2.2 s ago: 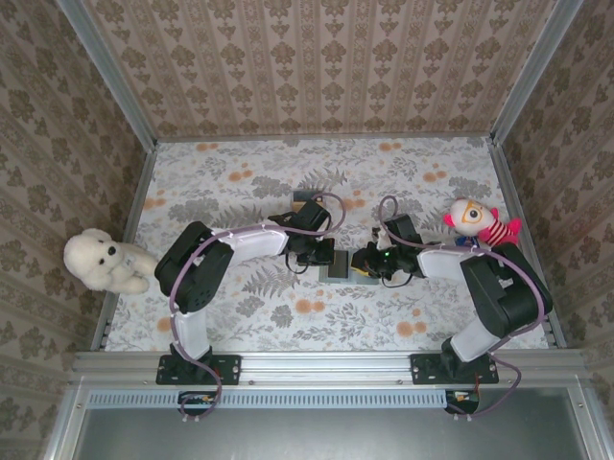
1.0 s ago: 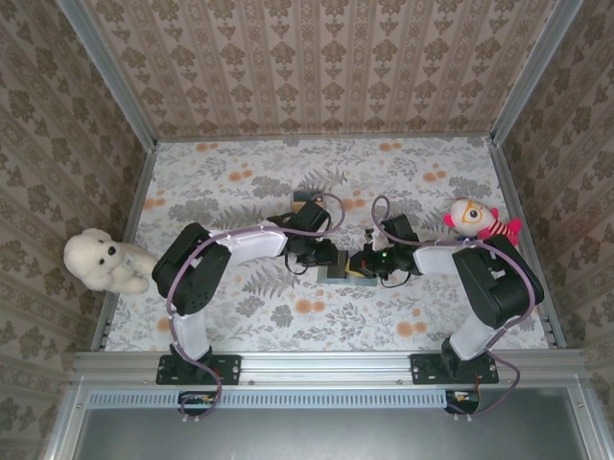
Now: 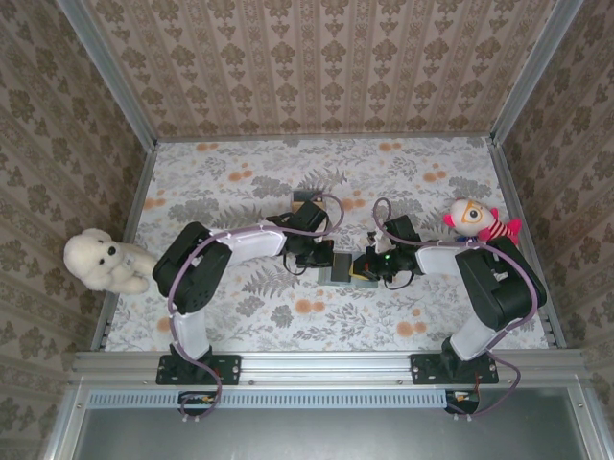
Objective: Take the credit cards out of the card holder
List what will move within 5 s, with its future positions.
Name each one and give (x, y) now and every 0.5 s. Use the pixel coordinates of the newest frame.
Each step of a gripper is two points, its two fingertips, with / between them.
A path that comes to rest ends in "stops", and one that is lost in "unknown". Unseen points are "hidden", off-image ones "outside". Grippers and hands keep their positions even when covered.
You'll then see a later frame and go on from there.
black credit card: (341, 267) (342, 267) (343, 266) (344, 261) (344, 240) (345, 219) (344, 200) (339, 194) (328, 191) (305, 176) (307, 186)
robot's left gripper: (330, 264)/(330, 264) (328, 265)/(328, 265) (328, 265)/(328, 265) (328, 264)/(328, 264) (318, 247)/(335, 247) (302, 222)/(329, 219) (324, 214)/(337, 207) (334, 204)/(337, 202) (323, 205)/(323, 205) (295, 185)/(295, 185) (298, 187)/(298, 187)
robot's right gripper: (351, 273)/(351, 273) (354, 271)/(354, 271) (347, 268)/(351, 270) (354, 266)/(354, 266) (365, 254)/(365, 254) (358, 227)/(358, 227) (347, 206)/(347, 206) (345, 197)/(345, 197) (341, 196)/(350, 207) (346, 211)/(368, 224) (344, 222)/(367, 235)

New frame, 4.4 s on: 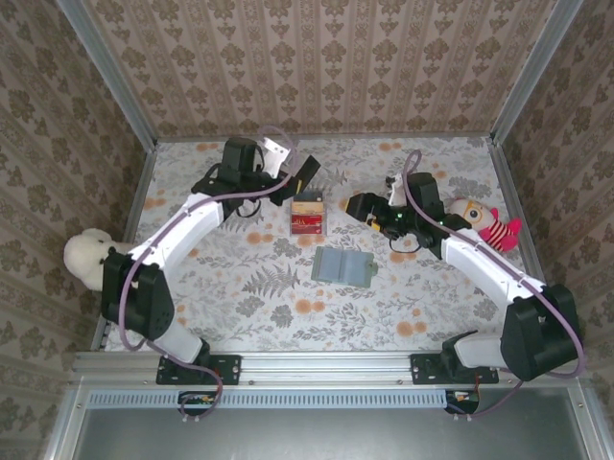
black credit card: (305, 173) (307, 184) (308, 193) stops
robot's left gripper: (299, 183)/(299, 183) (298, 184)/(298, 184) (297, 195)/(297, 195) (296, 194)/(296, 194) (296, 195)/(296, 195) (297, 189)/(296, 198) (293, 171)/(297, 187) (274, 187)/(293, 213) (262, 206)/(289, 223) (229, 215)/(261, 212) (216, 225)/(246, 216)
robot's right gripper: (346, 208)/(367, 222) (344, 220)/(367, 233) (344, 224)/(366, 236) (342, 225)/(365, 238) (341, 225)/(364, 238) (340, 226)/(362, 239) (335, 240)/(361, 248) (323, 270)/(355, 265) (318, 267)/(349, 263) (322, 267)/(351, 264) (326, 266)/(351, 265)

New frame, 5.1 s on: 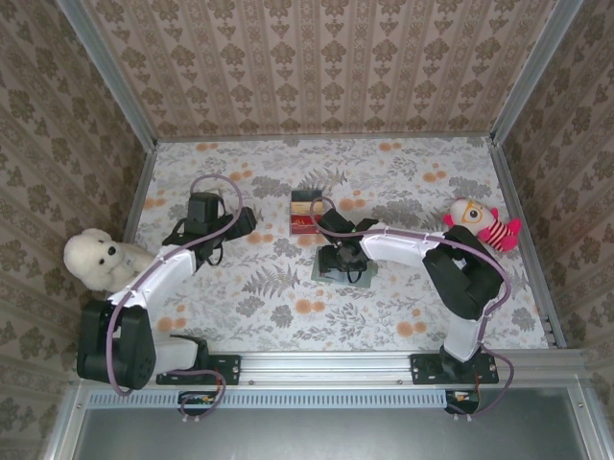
black credit card: hidden (331, 264) (334, 264) (338, 264) (341, 264) stops
robot's left gripper: (217, 227)/(247, 217) (229, 228)/(258, 219) (242, 235)/(269, 227) (251, 234)/(278, 227) (270, 240)/(295, 235) (305, 256)/(316, 253) (328, 259)/(330, 258) (331, 262)/(331, 262) (331, 262)/(331, 262) (330, 262)/(331, 262) (336, 260)/(337, 260)
robot's right gripper: (327, 266)/(350, 265) (333, 266)/(348, 265) (340, 262)/(355, 262) (353, 260)/(373, 259) (367, 248)/(385, 250) (347, 258)/(357, 259) (349, 261)/(356, 261) stops

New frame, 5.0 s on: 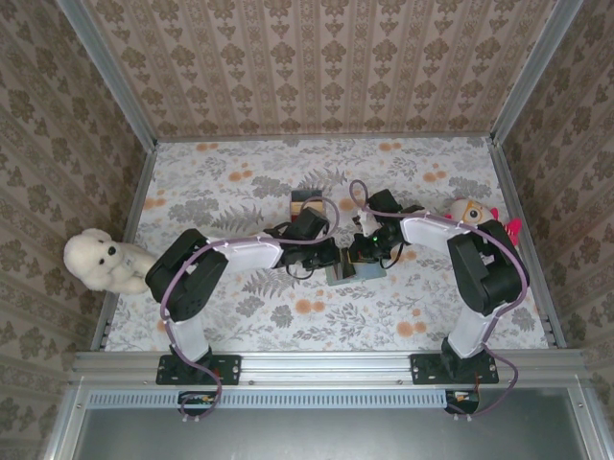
black credit card: (344, 264) (346, 264) (352, 262) (351, 261) (352, 255) (347, 226) (343, 201) (339, 191) (335, 190) (314, 194) (302, 182)
robot's left gripper: (336, 260)/(337, 259) (334, 265)/(335, 264) (334, 264)/(335, 264) (336, 264)/(336, 264) (332, 263)/(335, 262) (314, 227)/(332, 222) (321, 213)/(337, 207) (335, 198)/(337, 196) (335, 199)/(335, 199) (309, 201)/(309, 201) (292, 189)/(292, 189)
robot's right gripper: (351, 261)/(352, 261) (352, 261)/(353, 261) (359, 258)/(359, 258) (350, 259)/(354, 260) (359, 255)/(359, 255) (358, 228)/(358, 228) (346, 202)/(347, 202) (344, 192)/(344, 192) (344, 192)/(345, 194) (347, 199)/(363, 208) (351, 216)/(374, 227)

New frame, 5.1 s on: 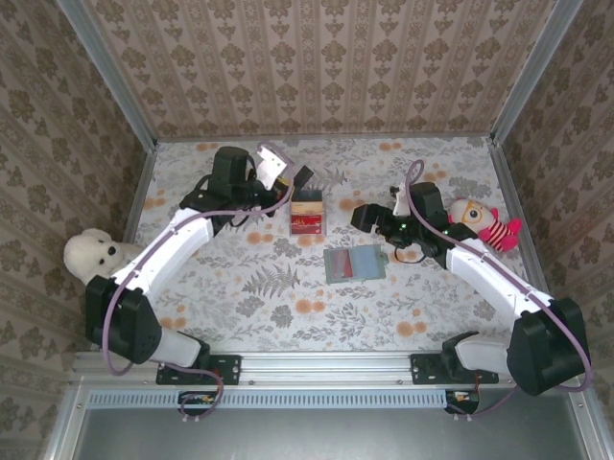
black credit card: (299, 180) (304, 181) (306, 186) (307, 195) stops
robot's left gripper: (291, 188)/(292, 188) (293, 187)/(293, 187) (296, 188)/(296, 189) (296, 195)/(296, 195) (297, 191)/(297, 192) (297, 185)/(297, 194) (280, 157)/(287, 170) (233, 173)/(263, 191) (228, 200)/(261, 204) (201, 216)/(235, 209) (201, 227)/(233, 217)
robot's right gripper: (352, 219)/(376, 230) (356, 226)/(380, 238) (348, 233)/(373, 246) (344, 235)/(367, 249) (343, 234)/(367, 249) (343, 234)/(366, 248) (332, 247)/(358, 255) (330, 266)/(359, 264) stops

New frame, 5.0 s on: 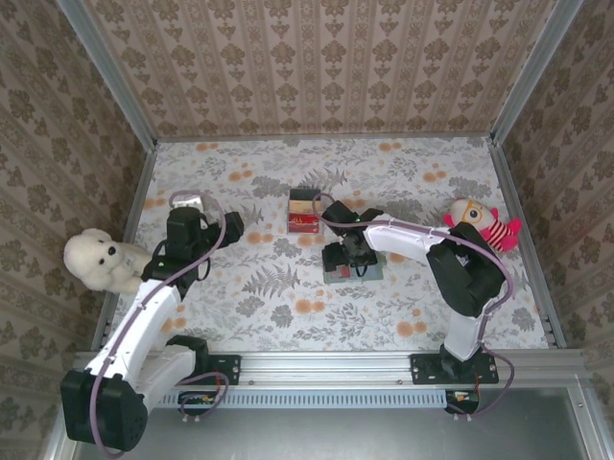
robot's left gripper: (201, 227)/(233, 217) (212, 228)/(242, 219) (252, 234)/(278, 228) (316, 252)/(320, 251) (330, 256)/(330, 256) (330, 258)/(330, 258) (332, 258)/(332, 258) (336, 260)/(336, 260) (356, 251)/(357, 251) (360, 253)/(360, 253) (328, 253)/(334, 252)
robot's right gripper: (333, 266)/(360, 262) (337, 266)/(360, 262) (344, 263)/(360, 262) (346, 262)/(360, 262) (346, 262)/(360, 262) (355, 260)/(371, 260) (381, 243)/(398, 246) (359, 243)/(372, 244) (373, 250)/(384, 253) (370, 255)/(377, 257) (350, 259)/(356, 261)

